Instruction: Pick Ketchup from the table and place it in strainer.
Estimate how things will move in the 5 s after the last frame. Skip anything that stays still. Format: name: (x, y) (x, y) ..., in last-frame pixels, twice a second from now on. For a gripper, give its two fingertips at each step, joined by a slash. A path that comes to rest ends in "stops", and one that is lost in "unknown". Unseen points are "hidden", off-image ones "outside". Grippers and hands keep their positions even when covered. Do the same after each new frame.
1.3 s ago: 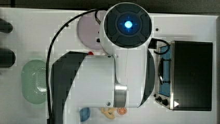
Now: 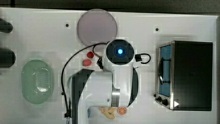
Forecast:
red ketchup bottle: hidden hidden (109, 72) (109, 72) (109, 72) (110, 71) (105, 65) (72, 72) (41, 81) (36, 83) (41, 82)
gripper: (121, 76)/(105, 67) (121, 74)/(104, 74) (120, 72)/(104, 74) (117, 73)/(103, 76) (115, 72)/(105, 74) (117, 74)/(106, 76) (115, 67)/(102, 69) (75, 70)/(61, 72) (42, 86)/(29, 88) (36, 89)/(23, 89) (46, 87)/(30, 85)

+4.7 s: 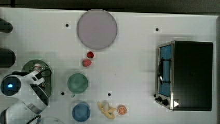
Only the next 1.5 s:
gripper: (40, 89)/(27, 87) (48, 85)/(32, 82) (50, 83)/(31, 73) (91, 72)/(73, 53)

